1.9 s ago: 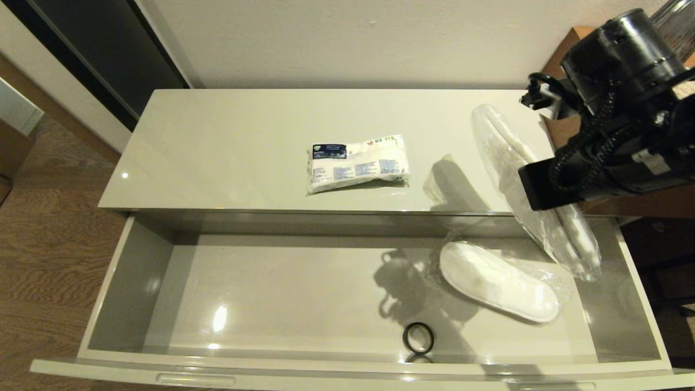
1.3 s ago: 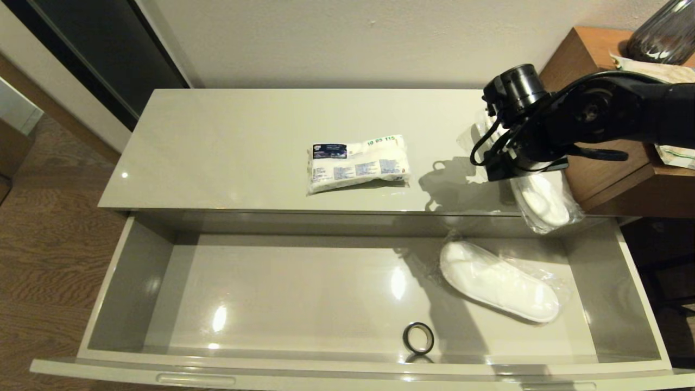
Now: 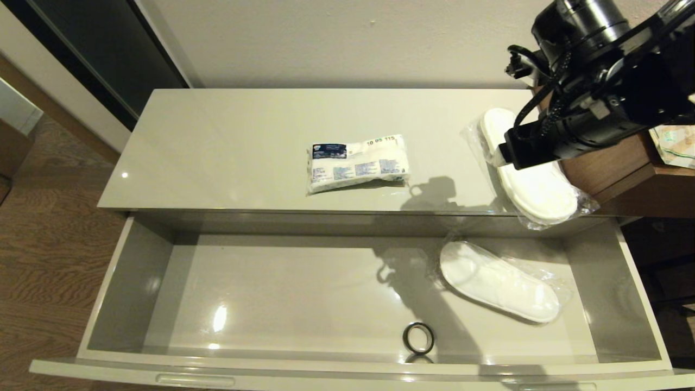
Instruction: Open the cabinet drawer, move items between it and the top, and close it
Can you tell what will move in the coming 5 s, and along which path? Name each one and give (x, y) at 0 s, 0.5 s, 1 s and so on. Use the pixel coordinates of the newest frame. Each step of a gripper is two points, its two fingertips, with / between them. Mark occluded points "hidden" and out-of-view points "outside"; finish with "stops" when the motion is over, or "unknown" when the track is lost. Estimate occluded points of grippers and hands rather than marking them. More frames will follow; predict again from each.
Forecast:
white packet with blue label: (358, 163) (358, 163) (358, 163) (358, 163) (358, 163) (358, 163) (358, 163) (361, 162) (370, 160) (400, 169) (474, 250)
robot's right gripper: (494, 160)/(559, 142) (554, 198)/(612, 188) (598, 231)/(601, 231) (503, 182)/(509, 180) (388, 186)/(420, 162) (347, 192)/(380, 158) (347, 176)/(375, 137) (354, 167)/(368, 145) (368, 152)/(373, 145) (397, 161)/(404, 154) (454, 242)/(465, 236)

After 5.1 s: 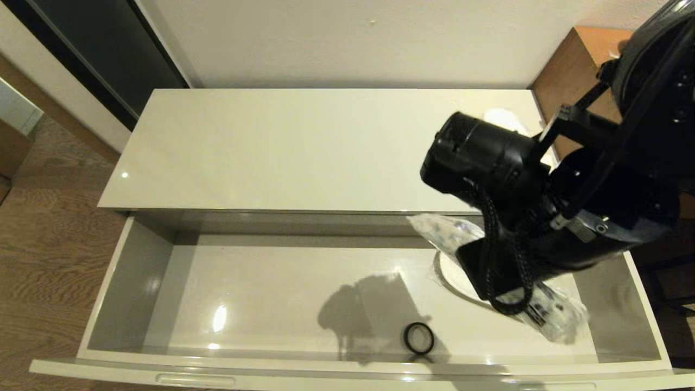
white packet with blue label: (498, 277) (561, 336) (578, 327) (578, 316) (548, 307) (526, 296) (519, 293) (514, 297) (507, 300) stops
robot's right gripper: (485, 276)/(498, 271) (558, 349)/(575, 348) (570, 319)/(586, 320) (557, 310)/(570, 311) (527, 294)/(539, 294) (508, 301)/(518, 301) (502, 292)/(523, 290) (494, 274)/(538, 265) (492, 230)/(554, 215) (507, 214)/(581, 197) (519, 184)/(596, 173)

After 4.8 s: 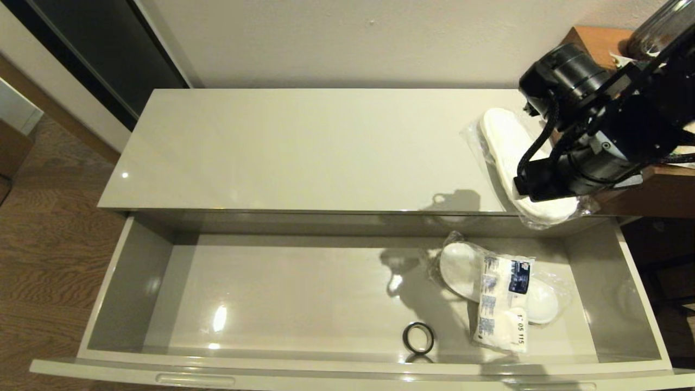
wrapped white slippers: (528, 167) (528, 167) (528, 167) (527, 168) (525, 170) (523, 176) (530, 215) (552, 274) (568, 323) (543, 301) (527, 286)
robot's right gripper: (515, 195)/(593, 181) (512, 191)/(586, 182) (497, 199)/(561, 192) (503, 194)/(549, 188) (518, 193)/(535, 190) (520, 196)/(533, 194) (521, 238)/(537, 236) (570, 315)/(590, 316) (577, 367)/(595, 368) (533, 320)/(548, 321) (511, 295)/(523, 295)

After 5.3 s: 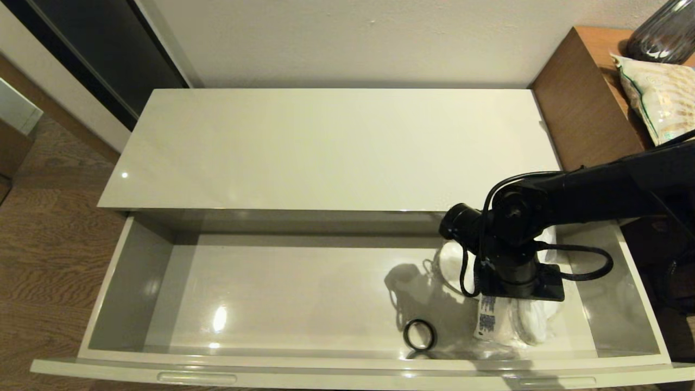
wrapped white slippers: (526, 282) (525, 303) (525, 301) (522, 297) (522, 296) (522, 296) (522, 296) (521, 294) (513, 262) hidden hidden
white packet with blue label: (504, 300) (505, 305) (505, 305) (505, 305) (505, 305) (505, 305) (505, 305) (504, 303) (498, 276) hidden hidden
glossy cabinet drawer: (369, 300) (369, 300) (369, 300) (369, 300) (369, 300) (369, 300) (369, 300) (369, 299) (370, 280) (371, 263) (373, 248)
robot's right gripper: (515, 297)/(527, 297) (515, 335)/(527, 336) (493, 326)/(538, 330) (495, 299)/(566, 302) (525, 333)/(618, 341) outside outside outside (519, 364)/(521, 364) (540, 280)/(542, 280) (534, 276)/(536, 276)

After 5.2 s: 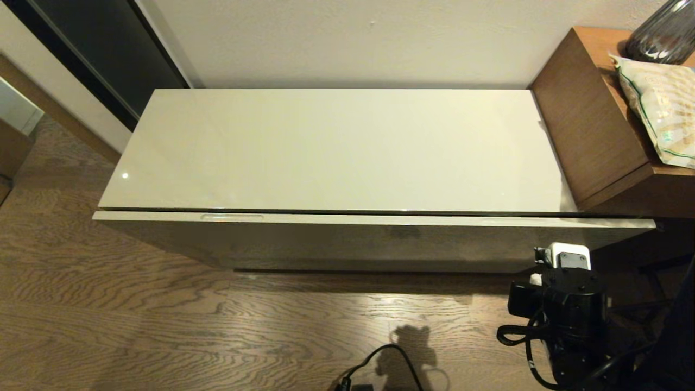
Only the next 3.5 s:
robot's right gripper: (533, 277)/(535, 277) (619, 236)/(621, 237) outside outside outside outside outside outside

